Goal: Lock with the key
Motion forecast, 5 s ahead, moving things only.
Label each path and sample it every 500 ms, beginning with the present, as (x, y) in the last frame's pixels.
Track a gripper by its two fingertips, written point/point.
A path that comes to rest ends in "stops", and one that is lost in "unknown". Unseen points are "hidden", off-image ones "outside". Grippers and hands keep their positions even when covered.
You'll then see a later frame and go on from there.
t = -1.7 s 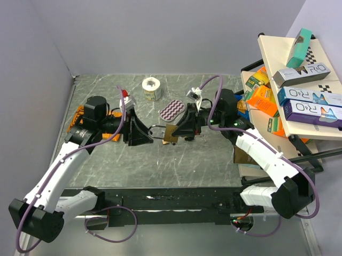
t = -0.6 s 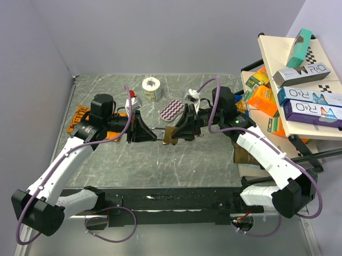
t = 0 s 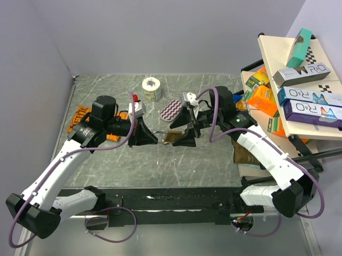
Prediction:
large brass padlock: (168, 137) (167, 136) (166, 136) (166, 137) (167, 138) (168, 139) (165, 140) (163, 139) (162, 140) (158, 135) (149, 128)
robot's left gripper: (157, 140)/(157, 140) (157, 138)/(157, 138) (156, 138)/(156, 139) (157, 140)/(157, 140) (161, 142)/(161, 143) (165, 144)/(165, 144) (156, 143)/(156, 143) (153, 142)/(153, 142) (153, 142)/(153, 143) (152, 141)/(152, 142) (143, 133)/(143, 133)
robot's right gripper: (172, 144)/(170, 128) (170, 142)/(169, 136) (168, 143)/(168, 140) (168, 144)/(167, 141) (167, 146)/(167, 143) (167, 148)/(167, 145) (169, 149)/(166, 134) (176, 144)/(175, 138) (176, 147)/(175, 140) (175, 143)/(175, 143) (181, 146)/(181, 146)

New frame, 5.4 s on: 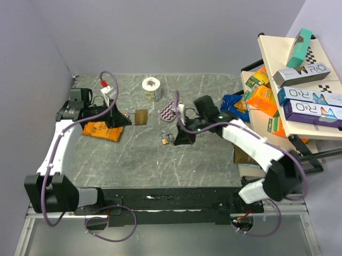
large brass padlock: (138, 117) (123, 121) (122, 123) (121, 126) (123, 134) (132, 145) (137, 147) (138, 141) (141, 127) (141, 119) (139, 120)
small silver key: (173, 142) (154, 141) (151, 143) (149, 145) (149, 145) hidden hidden hidden (149, 145) stops
robot's left gripper: (131, 122)/(131, 122) (118, 126)/(118, 126) (117, 130)/(118, 130) (117, 132)/(117, 132) (117, 137)/(117, 137) (126, 149)/(126, 149) (130, 149)/(130, 149) (131, 141)/(131, 146) (116, 114)/(126, 115) (126, 120)/(135, 110) (132, 120)/(143, 109)
robot's right gripper: (174, 144)/(174, 144) (156, 143)/(156, 143) (150, 145)/(150, 145) (148, 147)/(153, 145) (145, 145)/(155, 138) (145, 143)/(147, 132) (142, 152)/(142, 142) (142, 146)/(142, 145) (147, 126)/(148, 125) (143, 122)/(145, 121) (140, 123)/(142, 123)

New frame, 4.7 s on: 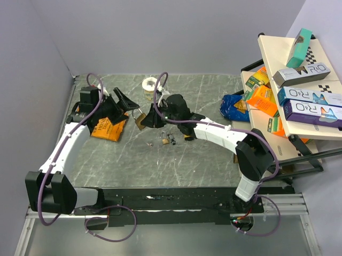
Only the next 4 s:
large brass padlock: (139, 119) (138, 121) (137, 122) (135, 130) (136, 138) stops
robot's left gripper: (128, 117)/(138, 106) (133, 121)/(145, 111) (134, 125)/(145, 114) (133, 127)/(141, 119) (130, 144)/(141, 141) (131, 141)/(143, 140) (128, 142)/(143, 141) (128, 128)/(146, 126) (102, 99)/(120, 94)
robot's right gripper: (141, 123)/(143, 123) (140, 123)/(142, 122) (139, 122)/(141, 122) (135, 124)/(145, 121) (162, 127)/(173, 119) (167, 130)/(178, 121) (168, 129)/(180, 120) (169, 123)/(181, 114) (178, 105)/(192, 92)

